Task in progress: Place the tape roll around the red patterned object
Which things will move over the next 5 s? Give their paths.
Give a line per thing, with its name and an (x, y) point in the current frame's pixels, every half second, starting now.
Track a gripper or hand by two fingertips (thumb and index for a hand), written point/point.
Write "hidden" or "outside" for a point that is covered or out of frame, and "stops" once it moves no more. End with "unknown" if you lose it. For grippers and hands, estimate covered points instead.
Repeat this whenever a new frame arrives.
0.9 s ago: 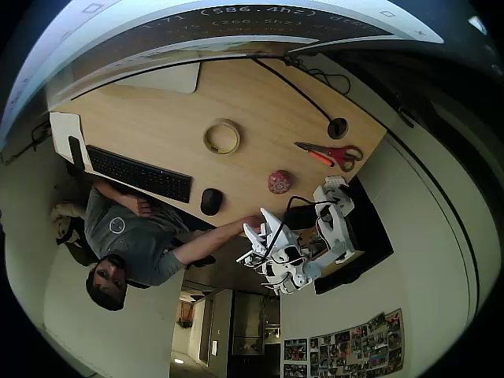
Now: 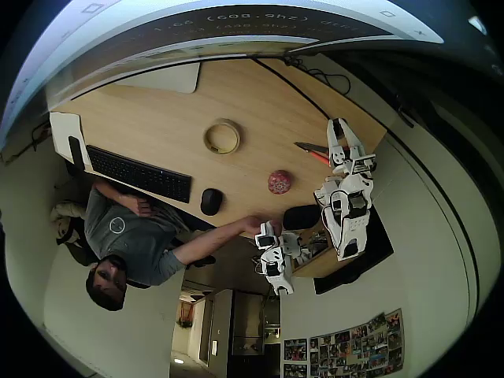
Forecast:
beige tape roll: (222, 136) (222, 136) (222, 136) (222, 136) (222, 136) (222, 136) (223, 137) (224, 138) (229, 143) (229, 177) (241, 197)
white robot gripper: (341, 118)/(331, 120) (323, 118)/(307, 123) (286, 126)/(271, 135) (249, 135)/(234, 146) (245, 134)/(231, 145) (242, 134)/(228, 144) (244, 133)/(231, 143) (245, 134)/(236, 140) (244, 135)/(238, 140) (247, 163)/(242, 170) (256, 182)/(252, 191)
human hand on the right: (263, 232)/(280, 229) (247, 237)/(264, 236) (230, 239)/(249, 237) (213, 240)/(235, 239) (210, 239)/(232, 237) (208, 239)/(230, 236) (209, 238)/(230, 236) (208, 239)/(228, 237) (207, 244)/(226, 243) (225, 263)/(242, 262) (238, 262)/(252, 261)

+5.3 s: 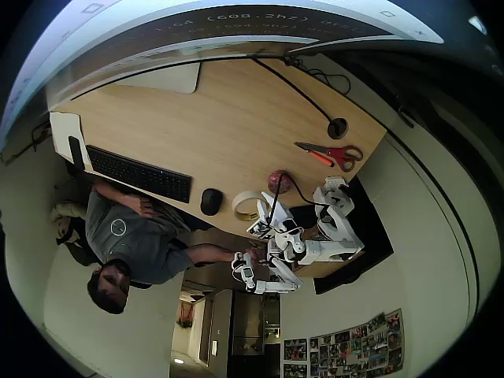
beige tape roll: (250, 206) (259, 203) (270, 199) (275, 195) (277, 190) (278, 192) (278, 185) (278, 177) stops
white robot gripper: (262, 192)/(259, 200) (275, 191)/(270, 198) (289, 194)/(282, 196) (295, 194)/(289, 193) (295, 192)/(291, 190) (298, 194)/(292, 192) (297, 193)/(288, 191) (295, 191)/(282, 191) (288, 189)/(271, 194) (279, 187)/(259, 197) (267, 180)/(246, 196)
human hand on the right: (245, 259)/(257, 258) (247, 261)/(261, 258) (250, 262)/(263, 261) (250, 263)/(263, 260) (249, 262)/(261, 258) (249, 262)/(262, 258) (250, 262)/(263, 255) (250, 261)/(264, 253) (246, 260)/(260, 257) (241, 259)/(257, 260) (234, 256)/(254, 258)

